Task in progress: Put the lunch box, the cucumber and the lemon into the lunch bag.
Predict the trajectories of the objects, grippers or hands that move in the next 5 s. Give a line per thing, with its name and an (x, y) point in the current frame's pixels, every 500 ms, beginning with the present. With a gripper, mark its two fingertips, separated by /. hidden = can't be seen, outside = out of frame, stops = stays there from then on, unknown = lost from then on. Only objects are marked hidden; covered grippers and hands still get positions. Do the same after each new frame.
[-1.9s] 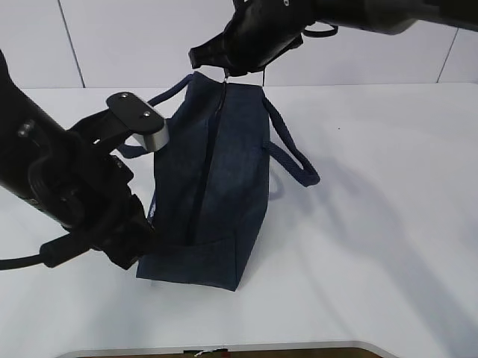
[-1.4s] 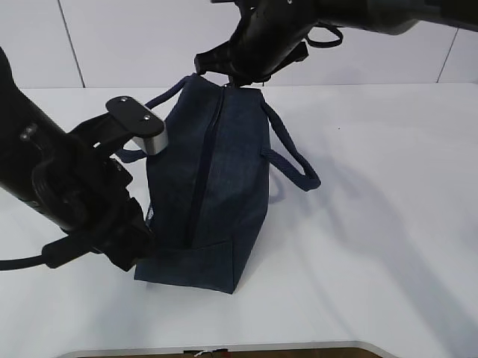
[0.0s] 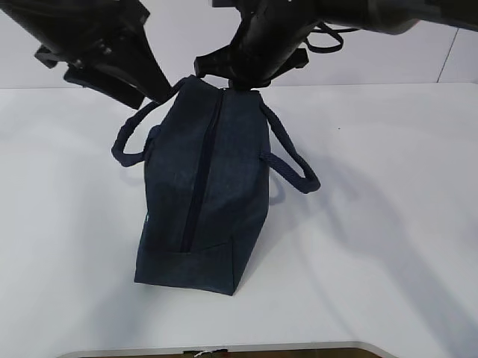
navy blue lunch bag: (206, 185) (204, 185) (198, 187) (190, 190) (183, 192) (172, 202) (168, 203) (167, 202) (167, 202) (160, 197) (164, 198)
robot's left gripper: (146, 100)/(168, 95) (178, 106)/(198, 101) (192, 114)/(193, 114) (187, 124)/(188, 124) (181, 117)/(182, 118) (176, 124)/(176, 124) (175, 123)/(175, 123) (175, 122)/(175, 122) (175, 123)/(175, 123) (159, 119)/(161, 120) (147, 105)/(163, 108)
robot's right gripper: (236, 89)/(236, 89) (235, 89)/(236, 89) (235, 89)/(235, 89) (240, 86)/(240, 86) (250, 105)/(250, 105) (245, 129)/(245, 129) (251, 137)/(252, 137) (248, 125)/(256, 126) (250, 129)/(264, 129) (270, 87)/(292, 85) (253, 64)/(276, 63)

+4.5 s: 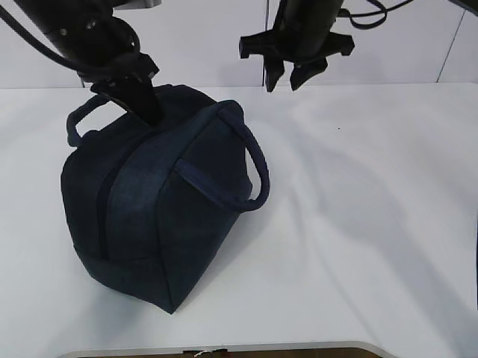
robot's left gripper: (159, 119)/(161, 120) (147, 107)/(162, 110) (129, 89)/(147, 93) (66, 38)/(88, 43) outside outside stops
robot's right gripper: (270, 90)/(292, 88) (255, 63)/(278, 62) (272, 40)/(296, 37) (358, 73)/(385, 62) (465, 114)/outside outside outside stops

